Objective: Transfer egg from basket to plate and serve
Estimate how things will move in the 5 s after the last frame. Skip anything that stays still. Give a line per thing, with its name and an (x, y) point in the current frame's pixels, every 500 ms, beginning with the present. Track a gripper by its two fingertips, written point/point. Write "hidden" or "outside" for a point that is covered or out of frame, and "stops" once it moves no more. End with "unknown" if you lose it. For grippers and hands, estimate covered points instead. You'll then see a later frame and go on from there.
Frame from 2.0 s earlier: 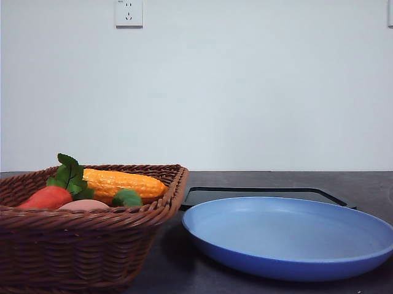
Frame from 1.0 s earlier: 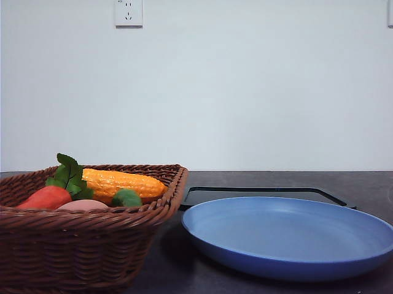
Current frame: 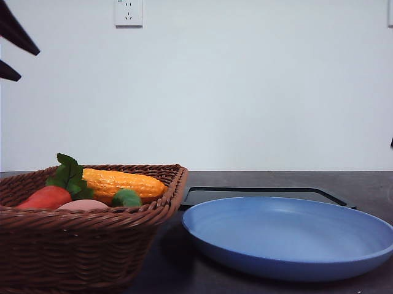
pinkish-brown egg: (84, 213) (84, 213) (83, 213) (82, 213) (80, 213) (79, 214) (77, 214) (104, 96) (211, 18) (240, 82) (256, 119)
blue plate: (290, 238) (290, 238) (291, 231) (296, 202) (294, 171) (294, 151) (297, 143) (296, 143) (270, 168) (259, 150) (256, 147)
robot's left gripper: (14, 76)/(31, 50) (17, 75)/(34, 48) (17, 73)/(34, 43) (40, 88)/(63, 48) (47, 209)/(80, 197) (64, 245)/(94, 243) (73, 244)/(92, 244) (116, 87)/(133, 78) (222, 30)/(243, 9) (264, 118)/(294, 105) (258, 143)/(292, 133)
robot's right gripper: (389, 159)/outside (359, 225)/(378, 235) (359, 233)/(359, 233) (365, 176)/(365, 176) (363, 162)/(363, 162) (366, 137)/(366, 137) (371, 134)/(371, 134) (369, 139)/(369, 139) (342, 168)/(342, 168) (328, 147)/(328, 147) (329, 148)/(329, 148)

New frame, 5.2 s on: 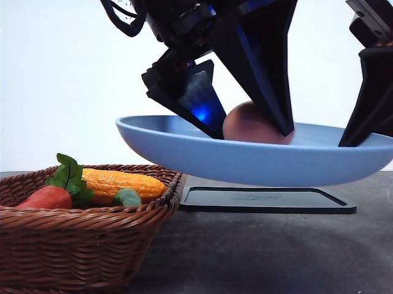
pinkish-brown egg: (259, 127) (272, 135) (279, 142) (271, 158) (263, 175) (258, 185) stops
blue plate: (257, 151) (272, 161) (277, 155) (270, 167) (263, 181) (259, 189) stops
robot's left gripper: (252, 148)/(296, 135) (200, 45)/(232, 21) outside outside outside outside outside outside (44, 26)/(44, 26) (35, 57)/(35, 57) (26, 55)/(26, 55)
robot's right gripper: (332, 151)/(332, 151) (349, 162)/(349, 162) (331, 157)/(331, 157) (302, 170)/(302, 170) (299, 190)/(303, 193) (307, 163)/(319, 171) (334, 72)/(334, 72) outside (319, 35)/(319, 35) (320, 92)/(320, 92) (320, 92)/(320, 92)

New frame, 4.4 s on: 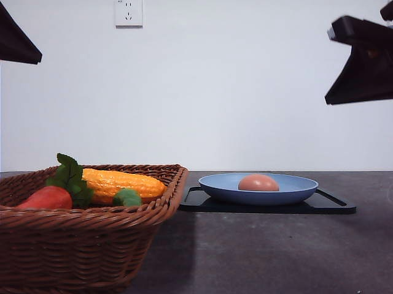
robot's left gripper: (34, 56)/(34, 56) (35, 57)/(35, 57) outside outside outside stops
robot's right gripper: (320, 94)/(320, 94) (320, 92)/(320, 92) (319, 89)/(319, 89) (318, 88)/(318, 88) (318, 88)/(318, 88) (318, 88)/(318, 88) (383, 46)/(383, 46) outside outside stops

